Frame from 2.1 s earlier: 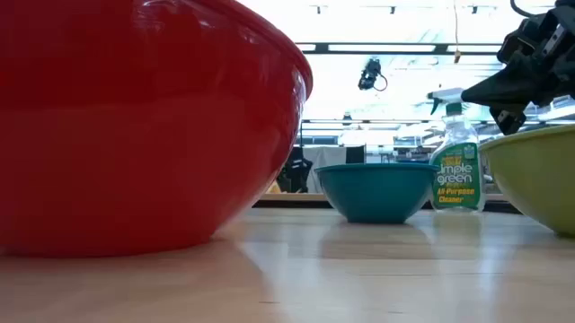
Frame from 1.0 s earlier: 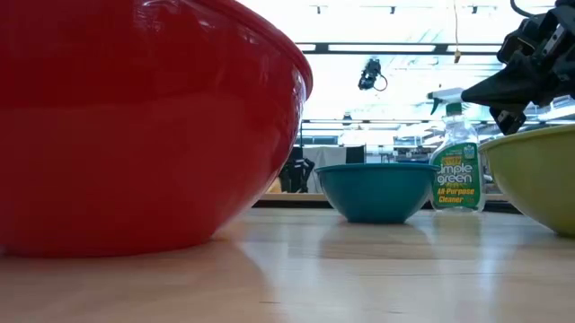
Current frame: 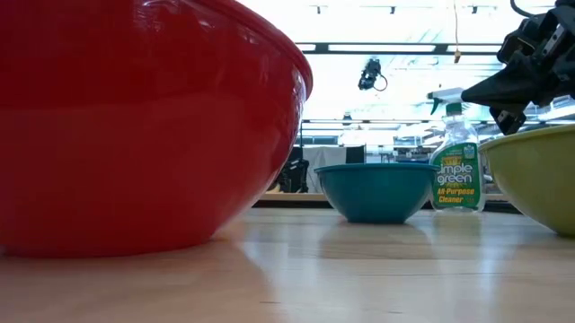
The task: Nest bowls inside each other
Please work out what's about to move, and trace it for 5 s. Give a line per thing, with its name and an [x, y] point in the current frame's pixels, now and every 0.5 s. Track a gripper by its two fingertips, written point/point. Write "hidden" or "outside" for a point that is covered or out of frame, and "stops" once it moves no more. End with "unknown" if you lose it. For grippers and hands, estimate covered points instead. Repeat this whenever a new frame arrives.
robot's left gripper: [147, 105]/[146, 93] [146, 94]/[151, 77] [145, 86]/[148, 66] [147, 85]/[147, 63] [144, 35]/[140, 12] [128, 37]/[133, 20] [126, 69]/[135, 54] [137, 104]/[152, 92] [134, 112]/[154, 98] stops
robot's right gripper: [461, 98]/[460, 99] [460, 97]/[460, 98] [454, 82]/[454, 83] [455, 27]/[455, 28] [432, 54]/[432, 55] [359, 35]/[359, 36] [275, 60]/[276, 60] [249, 115]/[253, 118] [238, 159]/[256, 172] [254, 175]/[264, 180] [260, 179]/[262, 180]

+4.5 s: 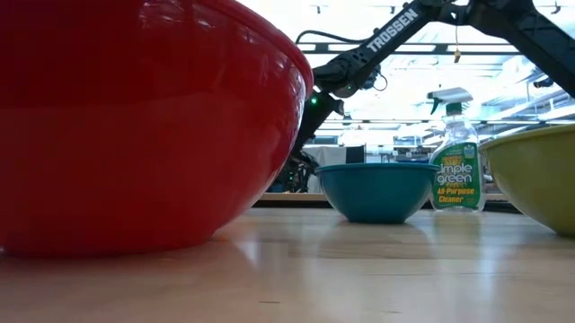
large red bowl: [110, 117] [110, 117] [110, 117] [110, 117] [114, 116] [131, 115] stops
robot's left gripper: [133, 112]/[154, 99] [133, 112]/[154, 99] [146, 77]/[162, 63] [166, 33]/[176, 15] [168, 32]/[177, 13] [167, 32]/[176, 11] [167, 31]/[176, 10] [167, 31]/[176, 10] [168, 35]/[177, 15] [173, 40]/[183, 22] [175, 43]/[185, 25]
robot's right gripper: [254, 175]/[264, 180] [260, 179]/[262, 180] [250, 132]/[251, 133] [235, 75]/[237, 78] [226, 62]/[228, 65] [221, 107]/[223, 109] [220, 97]/[231, 113] [309, 107]/[318, 115] [406, 91]/[407, 99] [510, 115]/[499, 123] [537, 149]/[512, 159]

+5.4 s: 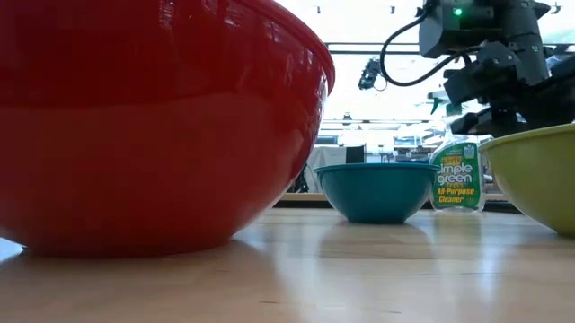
large red bowl: [130, 115] [130, 115] [130, 115] [103, 116] [93, 117] [93, 117] [96, 117] stops
yellow-green bowl: [570, 178] [573, 169] [487, 47] [335, 23] hidden hidden hidden hidden hidden hidden hidden
robot's left gripper: [173, 44]/[185, 27] [171, 44]/[184, 29] [171, 45]/[184, 30] [169, 48]/[182, 33] [164, 37]/[175, 19] [164, 36]/[175, 20] [163, 37]/[174, 20] [160, 44]/[171, 29] [160, 45]/[171, 30] [157, 86]/[156, 63] [163, 131]/[156, 116]
robot's right gripper: [545, 171]/[526, 176] [535, 162]/[531, 163] [431, 81]/[429, 84] [291, 51]/[291, 54] [241, 21]/[242, 25] [188, 83]/[190, 86] [201, 93]/[207, 103] [288, 61]/[296, 71] [342, 118]/[343, 125] [311, 106]/[314, 112] [314, 97]/[318, 104]

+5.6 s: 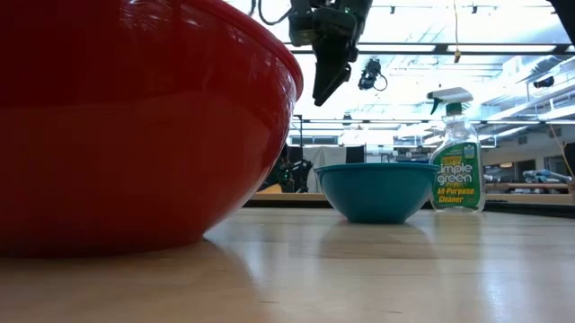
teal bowl: [377, 191] [377, 191] [379, 191] [381, 183] [348, 127] [269, 29] [195, 10] hidden hidden hidden hidden
robot's left gripper: [176, 144]/[170, 131] [190, 105]/[190, 93] [176, 92]/[181, 80] [174, 79]/[180, 64] [174, 57]/[178, 38] [171, 42]/[174, 21] [169, 42]/[171, 21] [170, 42]/[172, 24] [170, 42]/[172, 24] [170, 42]/[172, 24] [175, 51]/[177, 36]
robot's right gripper: [316, 97]/[318, 104] [364, 159]/[359, 163] [370, 191]/[366, 192] [372, 187]/[372, 188] [348, 134]/[348, 135] [273, 54]/[273, 56] [212, 25]/[213, 28] [195, 87]/[197, 90] [206, 112]/[212, 122] [257, 81]/[266, 93] [265, 70]/[270, 84]

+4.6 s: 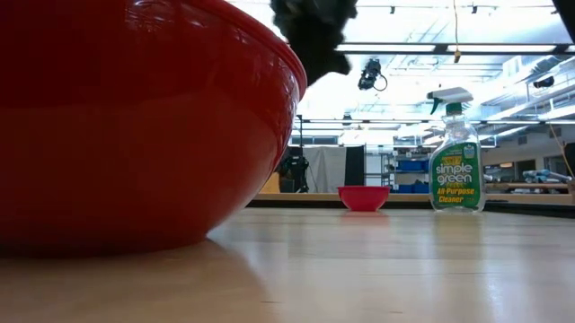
large red bowl: [102, 117] [102, 117] [102, 117] [106, 117] [110, 117] stops
small pink bowl: [363, 197] [363, 197] [363, 197] [363, 197] [363, 197] [363, 197] [363, 197] [363, 197] [363, 197] [360, 197] [345, 188]
robot's left gripper: [170, 42]/[172, 25] [176, 53]/[178, 37] [174, 55]/[177, 41] [172, 56]/[174, 41] [172, 57]/[173, 41] [172, 56]/[174, 40] [171, 58]/[178, 43] stops
robot's right gripper: [284, 88]/[294, 97] [247, 58]/[252, 75] [215, 110]/[222, 120] [228, 89]/[236, 99] [239, 119]/[243, 121] [315, 140]/[321, 141] [393, 160]/[404, 161] [376, 175]/[397, 178] [376, 197]/[393, 199] [383, 198]/[386, 199] [370, 192]/[372, 192]

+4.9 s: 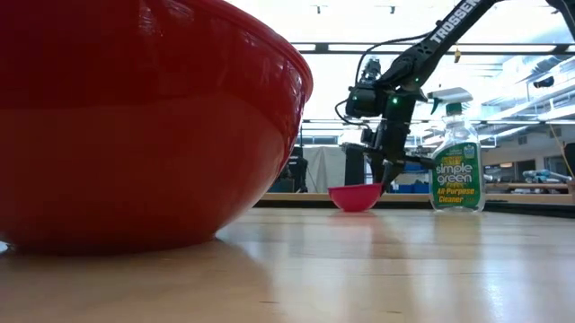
small pink bowl: [355, 197] [306, 148] hidden hidden hidden hidden hidden hidden hidden hidden hidden
robot's left gripper: [170, 59]/[180, 43] [170, 59]/[180, 43] [174, 55]/[181, 41] [176, 52]/[181, 38] [174, 53]/[180, 37] [172, 56]/[178, 40] [171, 58]/[176, 44] [175, 54]/[180, 38] [176, 52]/[182, 34] [164, 22]/outside [138, 10]/outside
robot's right gripper: [376, 196]/[378, 196] [322, 151]/[323, 152] [274, 99]/[276, 101] [196, 70]/[199, 73] [188, 115]/[192, 118] [196, 112]/[206, 122] [230, 66]/[237, 79] [199, 93]/[199, 101] [207, 102]/[209, 110] [244, 35]/[249, 45] [270, 44]/[276, 55]

